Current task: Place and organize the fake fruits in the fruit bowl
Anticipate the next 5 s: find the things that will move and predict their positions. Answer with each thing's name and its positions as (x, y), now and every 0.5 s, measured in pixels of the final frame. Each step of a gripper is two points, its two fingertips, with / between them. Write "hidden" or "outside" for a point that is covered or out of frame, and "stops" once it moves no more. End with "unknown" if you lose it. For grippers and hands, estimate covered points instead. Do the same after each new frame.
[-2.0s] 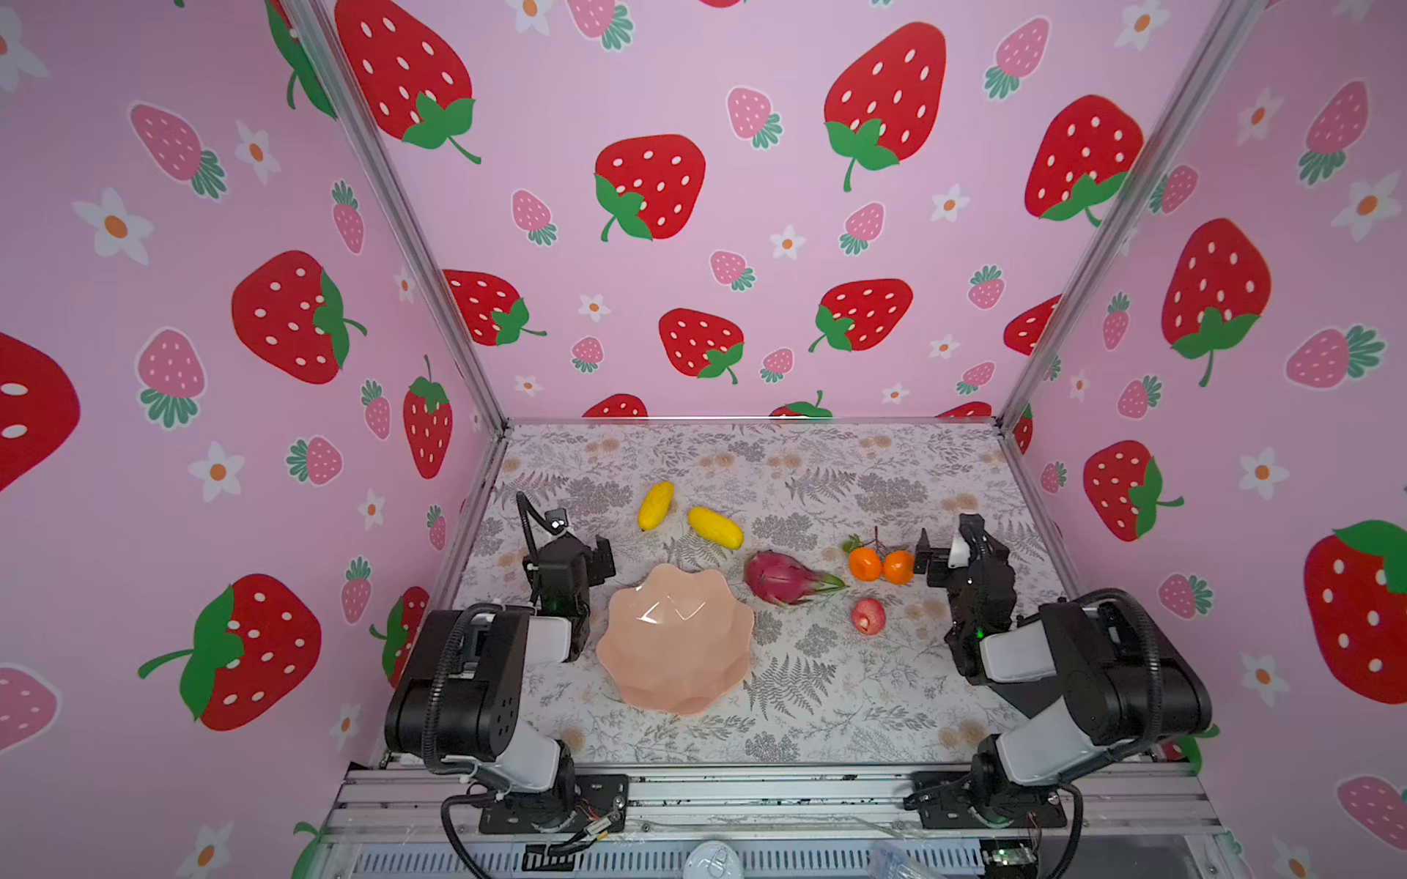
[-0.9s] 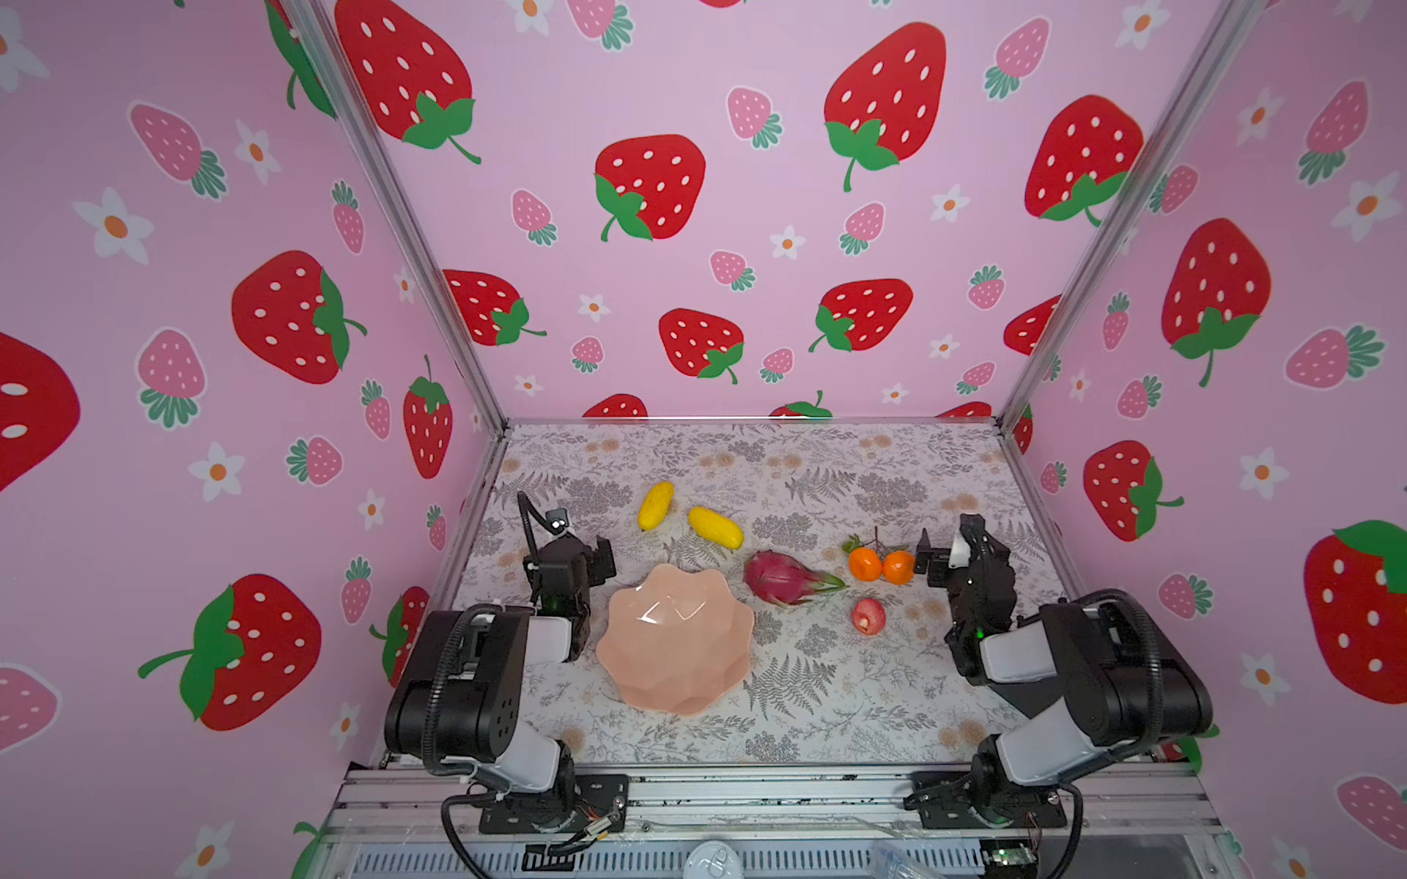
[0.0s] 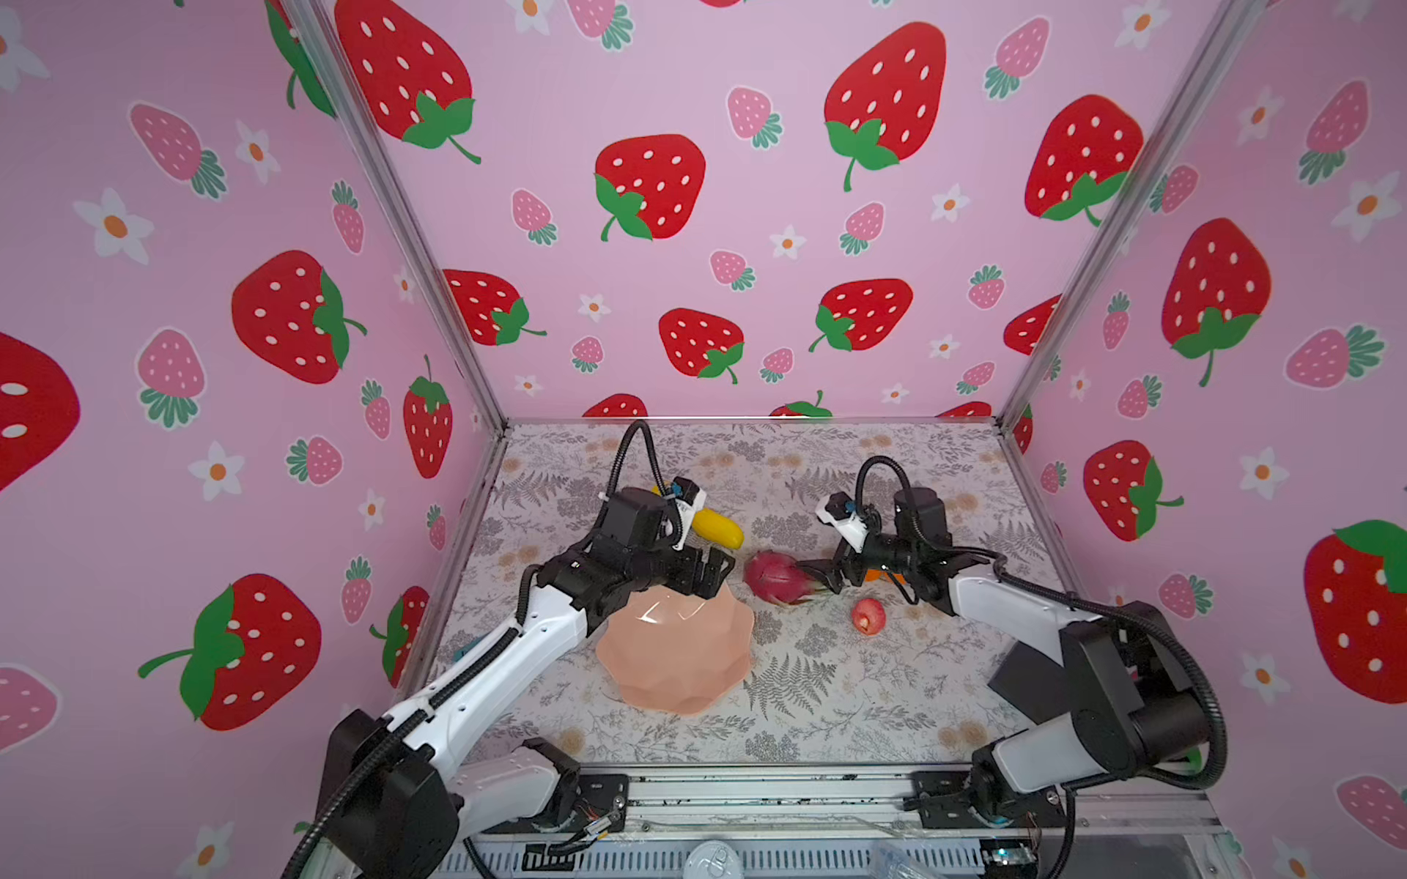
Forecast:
pink dragon fruit: (785, 578) (785, 578) (780, 574) (783, 565) (719, 576) (671, 622) (666, 628) stops
robot's left gripper: (686, 542)/(732, 562) (678, 567)/(722, 591) (676, 571)/(720, 595) (668, 568)/(715, 591) (622, 600)/(676, 610) (570, 614)/(631, 612) (557, 613)/(620, 609) (558, 610)/(621, 608) (560, 607)/(623, 605) (563, 544)/(628, 544) (638, 484)/(680, 484)
robot's right gripper: (795, 564)/(815, 523) (771, 584)/(783, 539) (761, 589)/(772, 548) (762, 576)/(774, 545) (703, 594)/(710, 554) (654, 640)/(657, 602) (655, 649)/(659, 612) (651, 652)/(654, 609) (646, 656)/(649, 607) (663, 584)/(680, 532) (760, 566)/(791, 535)

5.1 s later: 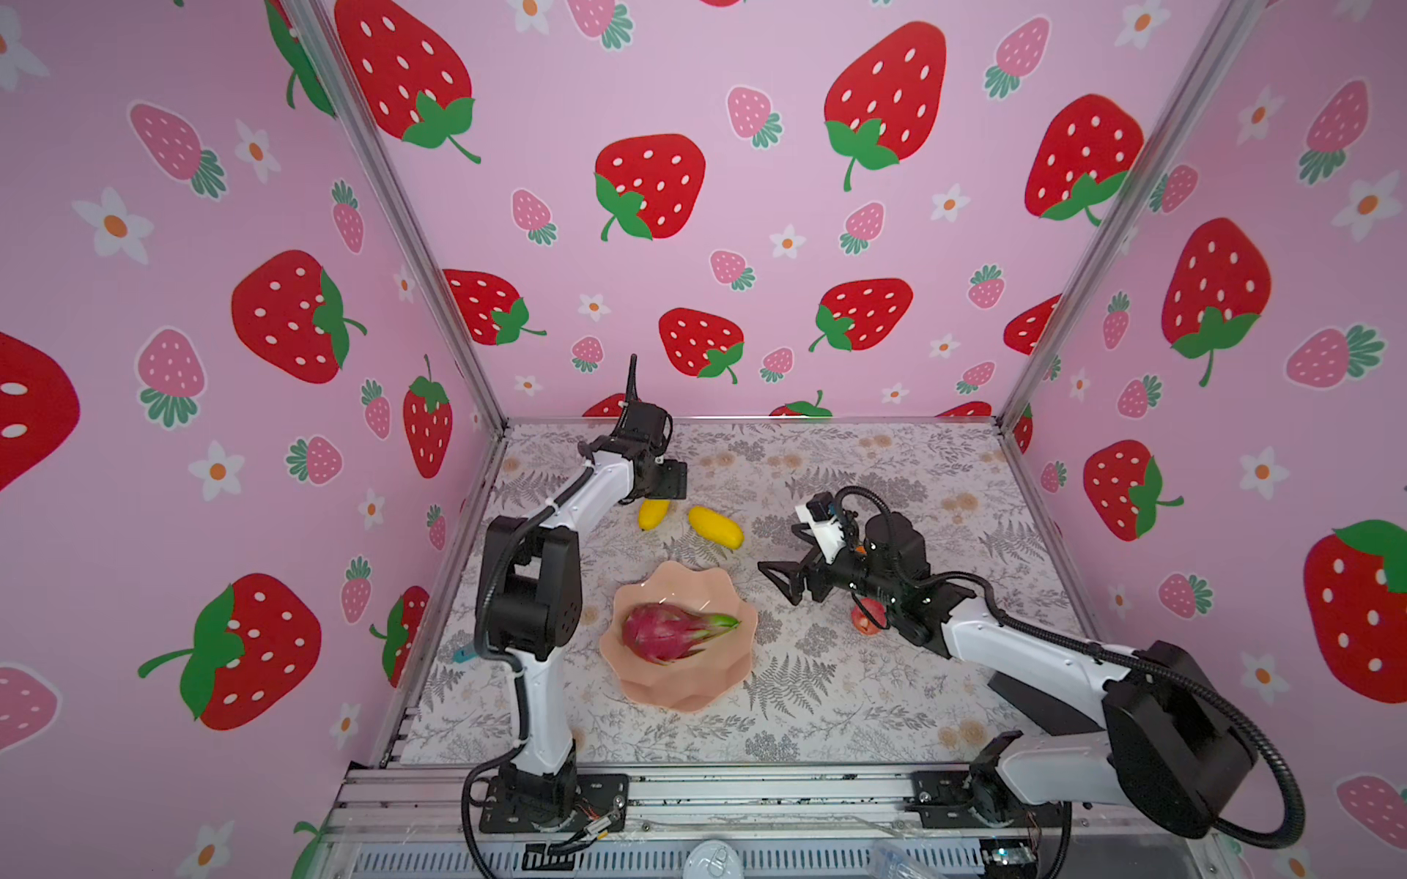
small yellow mango: (655, 505) (655, 505) (656, 514) (668, 549) (675, 583) (677, 580) (678, 579) (679, 579) (679, 576) (677, 598) (677, 607)
robot's left gripper: (642, 485)/(682, 486) (642, 501)/(674, 502) (644, 508)/(663, 508) (665, 564)/(686, 568) (667, 578)/(690, 582) (658, 581)/(694, 589) (659, 575)/(695, 584) (665, 590)/(693, 598) (667, 585)/(688, 593) (659, 592)/(675, 613) (656, 577)/(676, 605)

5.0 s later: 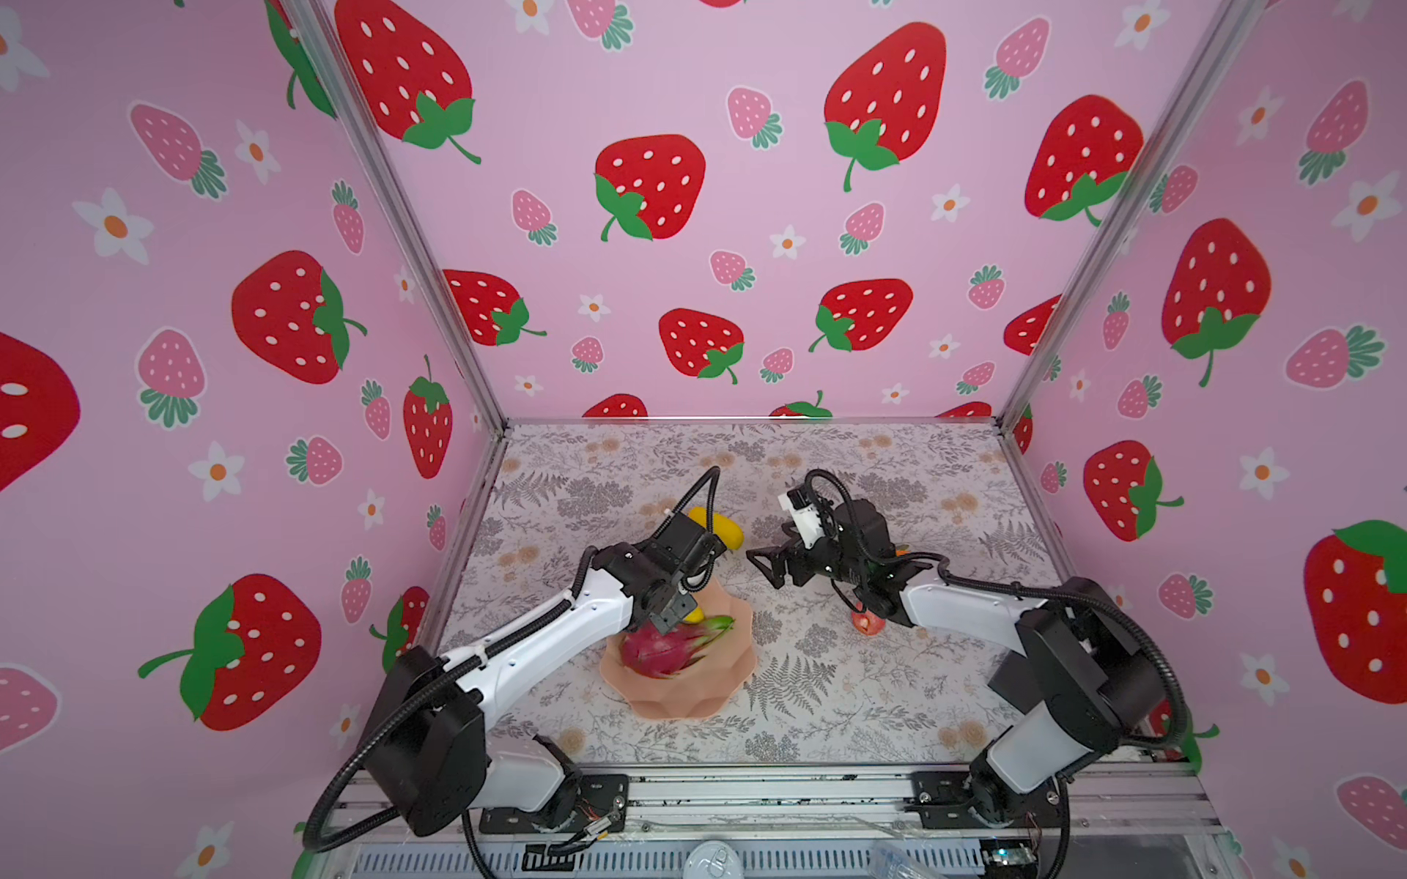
large yellow mango: (714, 527) (714, 527) (716, 527) (727, 529) (721, 572) (713, 599) stops
small red peach: (868, 615) (868, 615) (868, 615) (868, 615) (868, 615) (868, 615) (868, 615) (868, 615) (868, 615) (863, 612) (833, 610)
robot's left gripper: (656, 577)/(676, 605) (644, 571)/(686, 600) (630, 565)/(682, 590) (626, 566)/(680, 587) (614, 591)/(669, 605) (616, 595)/(670, 609) (628, 588)/(680, 605) (688, 589)/(733, 618) (727, 592)/(766, 628) (727, 583)/(767, 619) (709, 579)/(754, 612)
robot's right gripper: (748, 553)/(781, 531) (704, 520)/(733, 495) (710, 537)/(728, 523) (729, 529)/(738, 520) (725, 592)/(732, 579) (716, 616)/(725, 600) (716, 613)/(737, 578) (822, 568)/(869, 564) (854, 608)/(897, 613) (852, 614)/(883, 618) (830, 607)/(847, 603)

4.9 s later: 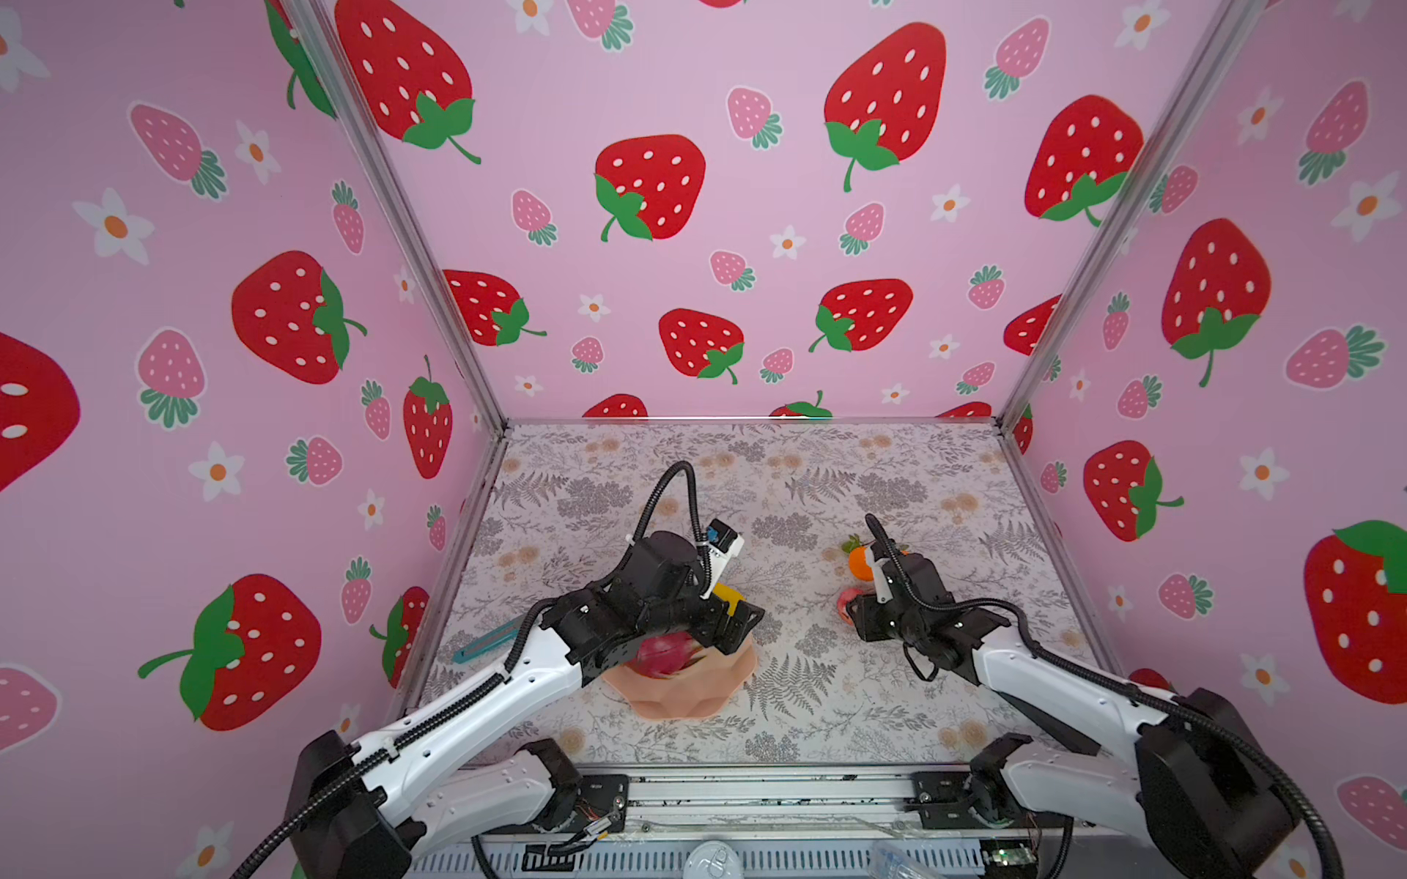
small red peach: (853, 604) (752, 631) (725, 648) (714, 659) (700, 672) stops
pair of oranges with leafy stem: (879, 563) (879, 563) (879, 563) (879, 563) (879, 563) (879, 563) (879, 563) (879, 563) (879, 561) (879, 557) (837, 593)
robot's left gripper: (718, 578)/(761, 613) (656, 611)/(707, 638) (638, 617)/(691, 640) (638, 624)/(691, 648) (653, 640)/(703, 662) (696, 610)/(743, 633) (705, 597)/(753, 621) (706, 595)/(754, 619) (707, 596)/(755, 619) (705, 594)/(753, 618) (674, 613)/(723, 631)
robot's right gripper: (846, 608)/(865, 607) (753, 639)/(762, 625) (725, 657)/(733, 643) (720, 664)/(734, 643) (739, 608)/(768, 579) (852, 537)/(899, 538) (874, 512)/(895, 515) (866, 521)/(879, 522) (867, 527)/(875, 528) (868, 520)/(869, 520) (811, 541)/(812, 540)

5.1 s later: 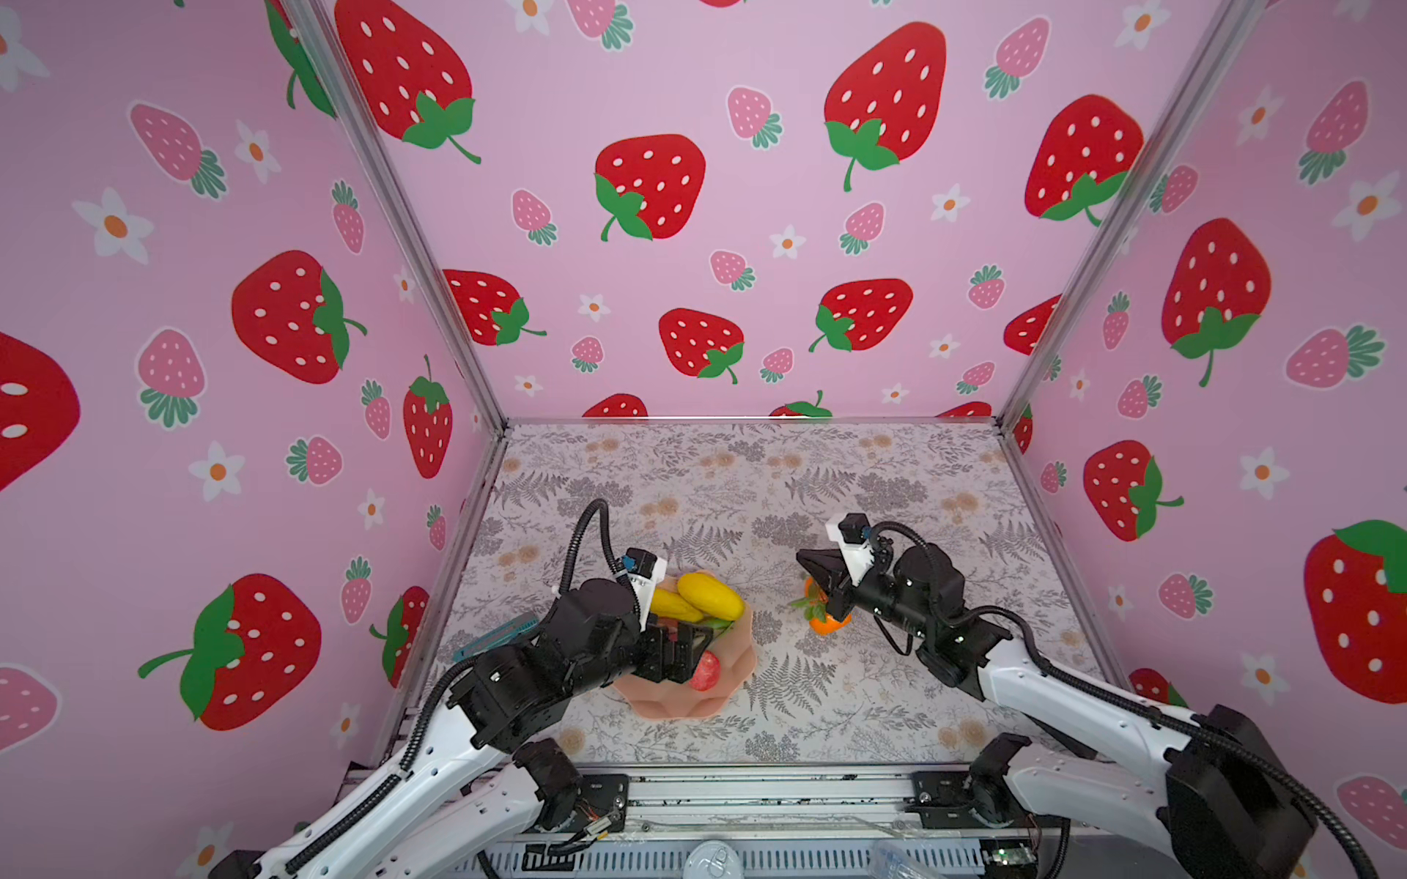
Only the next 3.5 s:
pair of oranges with leafy stem: (822, 607) (763, 640) (732, 653) stops
robot's left gripper: (661, 618)/(711, 634) (634, 634)/(686, 645) (623, 637)/(676, 648) (624, 640)/(676, 654) (623, 640)/(673, 656) (626, 634)/(677, 649) (524, 590)/(582, 572) (541, 566)/(592, 556)
robot's right gripper: (796, 558)/(797, 557) (728, 614)/(728, 613) (703, 605)/(703, 604) (693, 617)/(693, 616) (697, 620)/(702, 615) (698, 601)/(733, 574) (901, 505)/(953, 514) (922, 550)/(974, 555)

